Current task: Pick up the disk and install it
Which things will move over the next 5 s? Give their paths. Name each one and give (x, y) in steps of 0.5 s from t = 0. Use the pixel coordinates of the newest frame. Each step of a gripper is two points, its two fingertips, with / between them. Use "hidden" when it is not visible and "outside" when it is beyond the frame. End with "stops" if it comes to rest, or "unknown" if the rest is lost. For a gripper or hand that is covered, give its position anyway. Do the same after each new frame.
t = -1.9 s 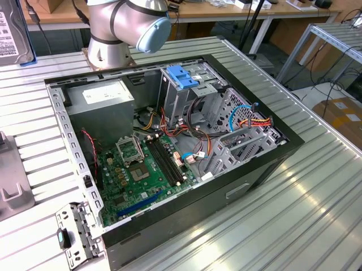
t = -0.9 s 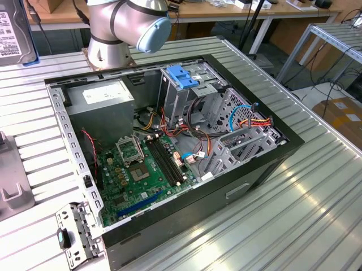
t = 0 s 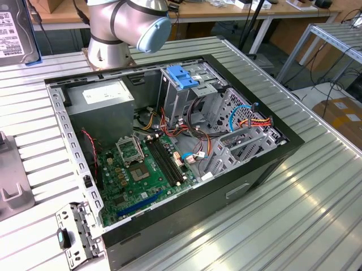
hard disk in blue caddy: (1, 23) (2, 22) (3, 22) (5, 22) (6, 22) (7, 21) (8, 21) (11, 21) (13, 21) (15, 21) (17, 21)

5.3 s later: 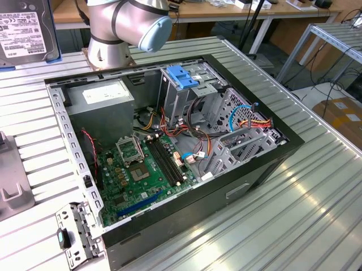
hard disk in blue caddy: (19, 21) (22, 21) (24, 20) (27, 20) (30, 20) (31, 21) (32, 21) (33, 23) (34, 24) stops
gripper: outside outside (1, 1)/(5, 10) (4, 1)/(9, 10) (7, 1)/(11, 10) (8, 2)/(13, 11) (9, 3)/(14, 12) (9, 4)/(14, 13) (10, 5)/(14, 14) stops

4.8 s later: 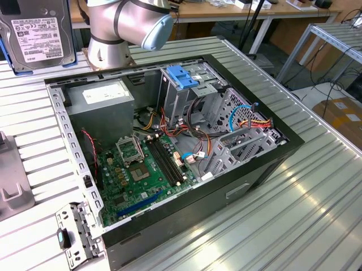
hard disk in blue caddy: (34, 25) (35, 27) (36, 28) (37, 30) (37, 31) (38, 32) (39, 34) (39, 35) (40, 37) (41, 38) (43, 41)
gripper: (10, 7)/(15, 16) (11, 8)/(16, 17) (11, 9)/(16, 19) (12, 11)/(17, 20) (12, 12)/(17, 21) (13, 13)/(18, 23) (13, 14)/(18, 25) (14, 16)/(19, 26) (14, 18)/(19, 28) (15, 19)/(20, 29) (16, 23)/(21, 33)

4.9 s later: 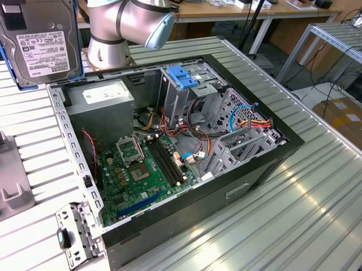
hard disk in blue caddy: (41, 40) (48, 48) (53, 54) (56, 55) (57, 57) (59, 58) (60, 59) (61, 61) (62, 62) (63, 63) (64, 65)
gripper: (15, 20)/(20, 31) (26, 33)/(32, 44) (29, 35)/(35, 46) (31, 36)/(37, 48) (33, 38)/(39, 49) (34, 39)/(41, 51) (36, 40)/(42, 52) (37, 42)/(43, 53) (38, 43)/(44, 55) (39, 44)/(45, 57) (40, 46)/(47, 59)

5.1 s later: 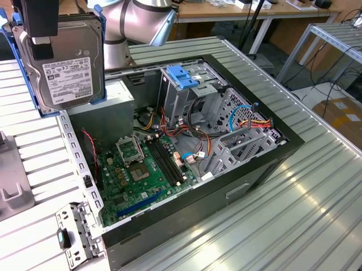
hard disk in blue caddy: (64, 66) (65, 67) (66, 69) (67, 70) (68, 71) (69, 73) (71, 75) (72, 77) (73, 78) (74, 80) (75, 82)
gripper: (40, 47)/(47, 59) (42, 49)/(48, 61) (43, 51)/(50, 63) (44, 52)/(51, 65) (45, 54)/(52, 67) (47, 57)/(54, 70) (48, 58)/(56, 72) (49, 60)/(57, 73) (50, 61)/(58, 75) (51, 63)/(59, 77) (53, 65)/(60, 79)

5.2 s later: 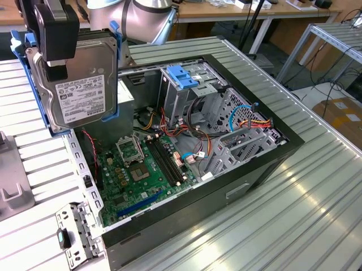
hard disk in blue caddy: (76, 82) (77, 84) (78, 85) (79, 87) (80, 88) (82, 90) (83, 91) (84, 93) (86, 95) (87, 96) (88, 98)
gripper: (53, 65)/(61, 79) (54, 67)/(62, 81) (56, 69)/(63, 83) (57, 71)/(65, 85) (58, 72)/(66, 87) (59, 74)/(67, 89) (60, 76)/(68, 90) (61, 78)/(70, 92) (63, 79)/(71, 94) (64, 81)/(73, 96) (66, 83)/(75, 98)

